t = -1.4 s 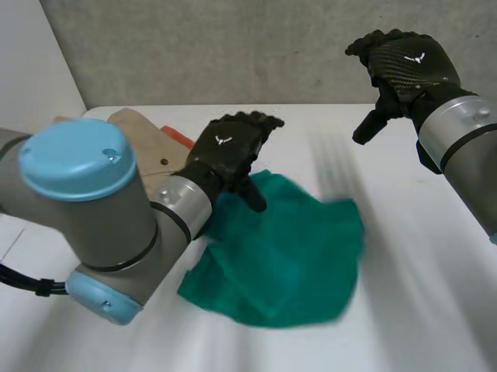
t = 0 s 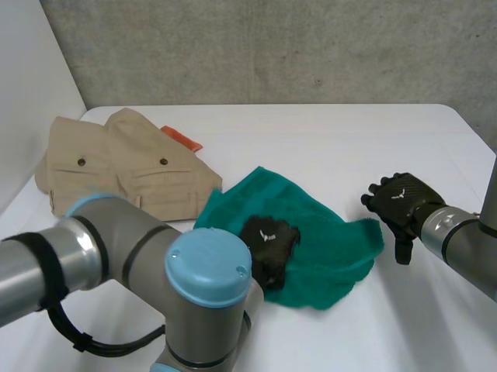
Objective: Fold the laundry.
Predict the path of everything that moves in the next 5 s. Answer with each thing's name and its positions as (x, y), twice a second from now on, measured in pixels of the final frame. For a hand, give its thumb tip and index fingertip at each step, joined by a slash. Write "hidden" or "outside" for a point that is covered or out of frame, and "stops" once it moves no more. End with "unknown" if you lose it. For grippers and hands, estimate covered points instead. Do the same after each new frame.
green towel: (283, 243) (251, 215) (232, 190) (243, 127) (269, 37) (271, 141) (268, 202) (266, 203) (248, 200) (216, 186) (217, 168)
left robot hand: (278, 284)/(297, 239) (232, 204)/(247, 162) (194, 153)/(205, 119) (180, 100)/(188, 72) (179, 31)/(185, 8) (189, 155)/(198, 114) (200, 226)/(212, 182) (204, 177)/(211, 150) (164, 147)/(169, 120) (123, 112)/(126, 84) (93, 95)/(93, 66)
right robot hand: (403, 260)/(364, 200) (355, 258)/(330, 197) (361, 193)/(346, 158) (380, 106)/(370, 88) (384, 31)/(377, 12) (359, 174)/(341, 149) (345, 266)/(320, 234) (343, 271)/(316, 219) (386, 246)/(357, 194) (355, 238)/(339, 192) (380, 183)/(371, 164)

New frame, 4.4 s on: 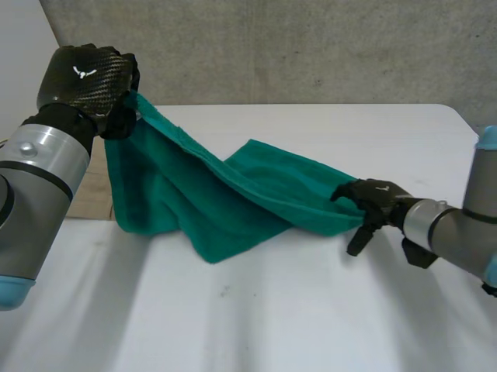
green towel: (220, 192) (202, 161) (279, 197) (287, 54) (288, 157) (307, 174) (304, 186) (301, 198) (298, 205) (296, 204) (294, 205)
khaki shorts: (126, 171) (126, 171) (126, 171) (126, 171) (126, 171) (126, 171) (127, 175) (129, 178) (131, 181) (134, 182) (136, 182)
left robot hand: (133, 119)/(136, 91) (86, 85)/(85, 56) (119, 133)/(124, 109) outside (158, 157)/(164, 135) (142, 178)/(148, 155) (146, 174)/(152, 152) (149, 169)/(156, 148) (155, 167)/(162, 146) (150, 175)/(163, 127) (145, 190)/(161, 125)
right robot hand: (352, 251)/(333, 198) (368, 187)/(360, 167) (427, 167)/(411, 151) outside (402, 179)/(386, 157) (415, 231)/(418, 201) (415, 212)/(411, 186) (415, 192)/(405, 170) (412, 173)/(398, 154) (422, 190)/(405, 148) (438, 217)/(424, 180)

